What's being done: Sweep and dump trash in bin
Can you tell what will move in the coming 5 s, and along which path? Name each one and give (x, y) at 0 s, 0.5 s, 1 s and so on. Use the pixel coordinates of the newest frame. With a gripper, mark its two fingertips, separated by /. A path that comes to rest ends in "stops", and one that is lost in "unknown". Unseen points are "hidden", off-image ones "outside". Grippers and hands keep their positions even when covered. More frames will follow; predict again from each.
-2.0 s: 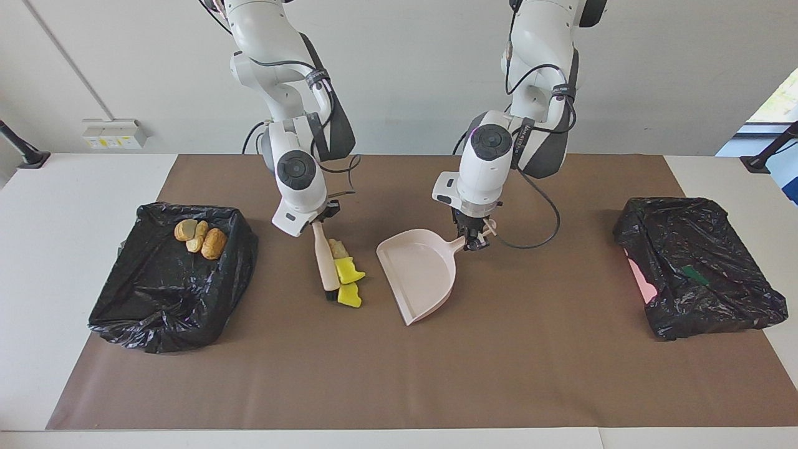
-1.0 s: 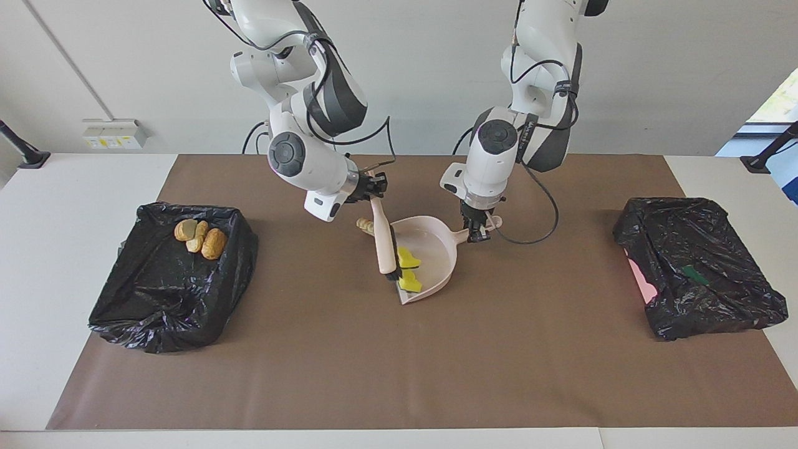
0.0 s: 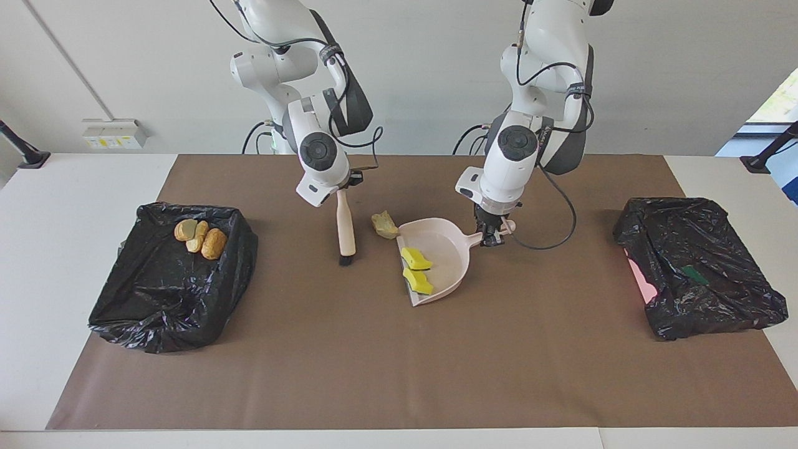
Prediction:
pink hand brush: (345, 224) (364, 221) (379, 219) (405, 218) (425, 217) (400, 210) (383, 197) (390, 195) (389, 191) stops
pink dustpan: (438, 257) (446, 248) (447, 237) (444, 233) (446, 233) (473, 246) (551, 245) (661, 226) (728, 223) (759, 233) (763, 225)
yellow and green sponge: (415, 258) (425, 249) (428, 238) (438, 236) (452, 236) (485, 246) (566, 242) (678, 223) (746, 216) (770, 227) (733, 225)
yellow and green sponge: (418, 281) (423, 270) (423, 258) (428, 252) (439, 253) (477, 266) (568, 266) (691, 247) (758, 242) (778, 253) (732, 253)
piece of bread: (384, 224) (390, 225) (397, 226) (417, 230) (432, 232) (460, 244) (539, 242) (650, 225) (716, 222) (738, 233) (708, 252)
robot's left gripper: (480, 235)/(484, 245) (498, 236)/(501, 246) (491, 228)/(493, 237) (489, 225)/(491, 234) (489, 224)/(491, 233) (515, 229)/(519, 238) (589, 219)/(597, 228) (702, 188)/(714, 196) (776, 179)/(790, 186) outside outside
robot's right gripper: (337, 187)/(346, 186) (362, 184)/(371, 183) (378, 183)/(386, 182) (404, 183)/(412, 182) (434, 181)/(442, 180) (397, 170)/(407, 169) (377, 156)/(386, 156) (391, 163)/(399, 164) (386, 159)/(394, 159) (389, 163)/(398, 163) (384, 163)/(407, 163)

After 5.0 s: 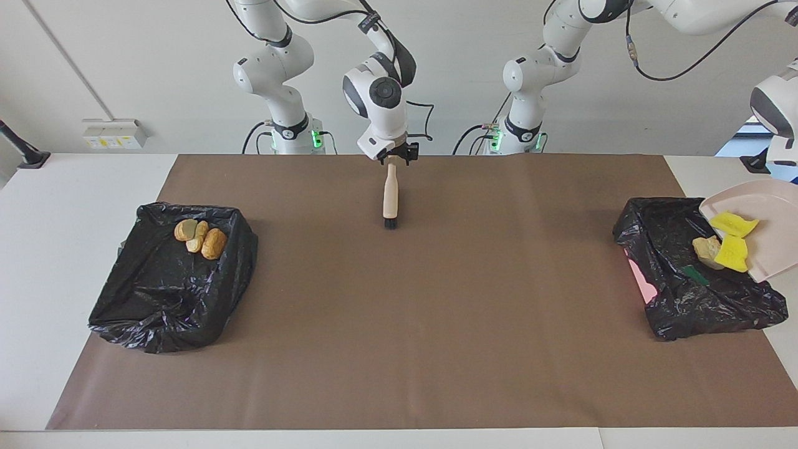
pink dustpan: (763, 224) (772, 202) (720, 219) (641, 247) (571, 276) (513, 315) (455, 327) (408, 332) (392, 327) stops
yellow and green sponge: (733, 224) (680, 221) hidden (680, 221) stops
robot's left gripper: outside outside (784, 174)/(797, 183) (682, 198)/(695, 206) (594, 218)/(607, 225) (522, 256)/(535, 261) (460, 270)/(472, 273) (405, 281)/(417, 282) (393, 275)/(404, 277) (386, 273)/(414, 277) (421, 266)/(460, 270)
robot's right gripper: (384, 163)/(407, 163) (367, 181)/(399, 183) (317, 203)/(354, 207) (256, 197)/(298, 200) (217, 161)/(261, 168) (187, 135)/(229, 141) (163, 131)/(204, 136) stops

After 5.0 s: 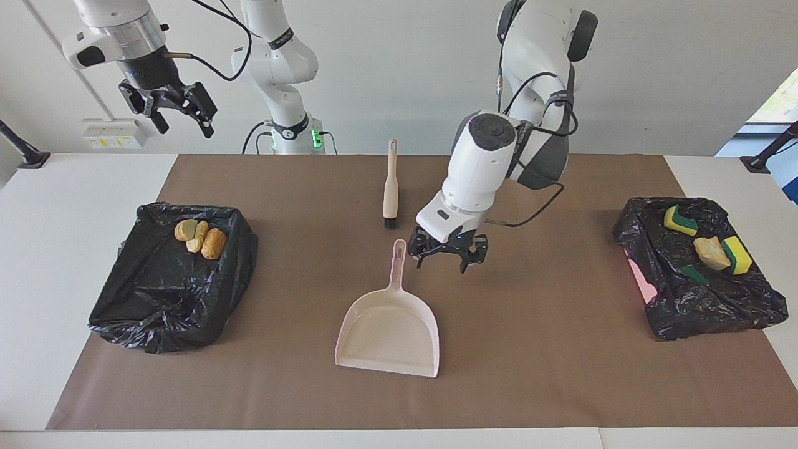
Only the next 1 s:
robot's left gripper: (421, 266)/(460, 270) (501, 233)/(543, 240) (569, 177)/(614, 185)

